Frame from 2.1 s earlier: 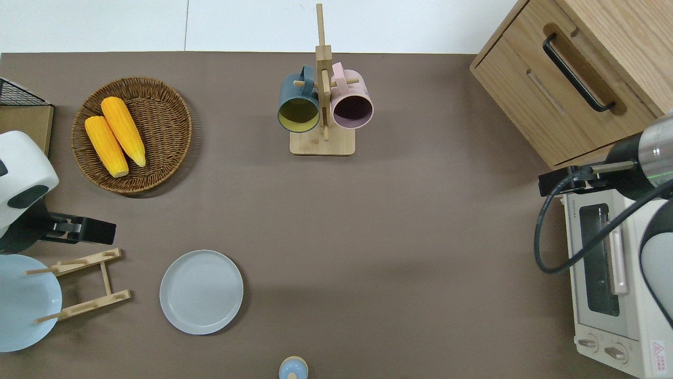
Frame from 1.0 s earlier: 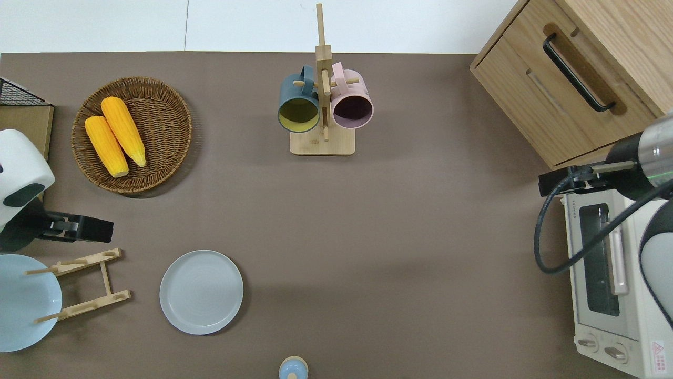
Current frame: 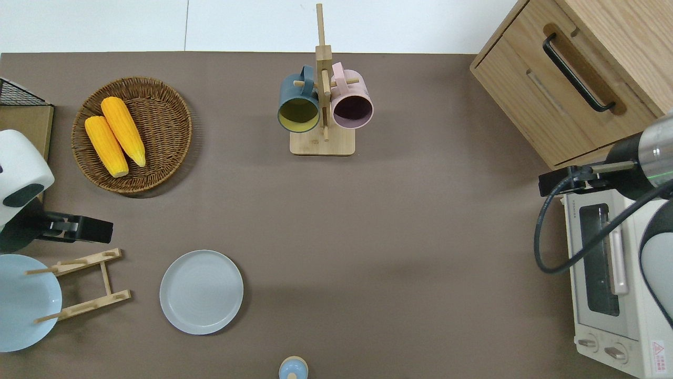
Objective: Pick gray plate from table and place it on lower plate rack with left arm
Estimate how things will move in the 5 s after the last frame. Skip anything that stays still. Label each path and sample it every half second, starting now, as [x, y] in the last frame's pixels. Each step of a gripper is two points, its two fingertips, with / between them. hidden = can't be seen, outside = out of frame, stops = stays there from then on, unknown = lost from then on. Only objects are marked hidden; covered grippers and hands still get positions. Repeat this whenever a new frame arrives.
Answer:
left gripper: [107, 232]/[113, 233] [120, 239]/[129, 240] [133, 246]/[146, 248] [146, 253]/[163, 255] [163, 262]/[177, 264] [177, 274]/[190, 275] [180, 276]/[193, 278] [187, 276]/[199, 278] [191, 276]/[198, 278] [191, 277]/[193, 278] [190, 276]/[192, 277]

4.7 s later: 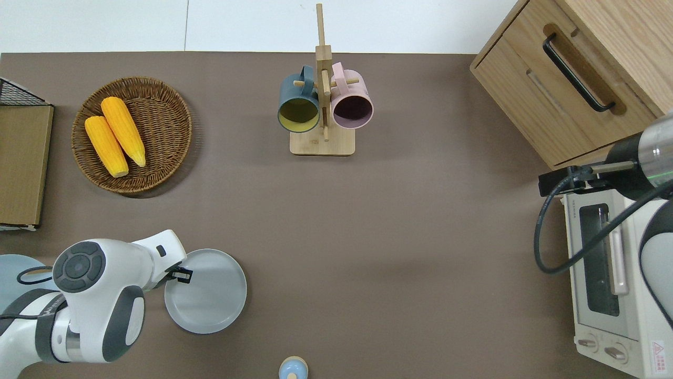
gray plate: [205, 291] [209, 283] [198, 282] [167, 283] [137, 283] [107, 285] [90, 287] [65, 286] [45, 282] [42, 276] [39, 271]
left gripper: [190, 277]/[192, 278] [188, 276]/[190, 277] [173, 276]/[176, 277] [135, 275]/[137, 276] [96, 273]/[99, 274] [60, 274]/[63, 275] [40, 275]/[43, 276] [36, 275]/[38, 276] [36, 268]/[38, 270] [38, 258]/[40, 260] [42, 248]/[44, 251]

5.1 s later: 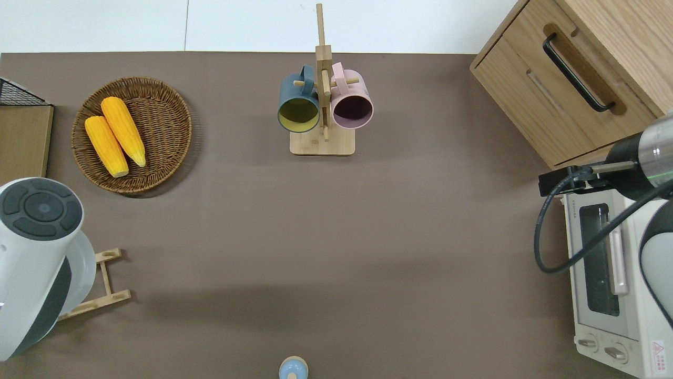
gray plate: [39, 271] [51, 274] [60, 277] hidden hidden hidden hidden hidden hidden [75, 283] [75, 283]
left gripper: [43, 247]/[45, 249] [62, 247]/[64, 249] [77, 248]/[79, 251] [90, 252]/[92, 254] [94, 253]/[96, 255] [96, 254]/[98, 257] [94, 253]/[101, 258] [93, 253]/[103, 259] [101, 243]/[111, 249] [125, 218]/[133, 222] [126, 217]/[137, 220]

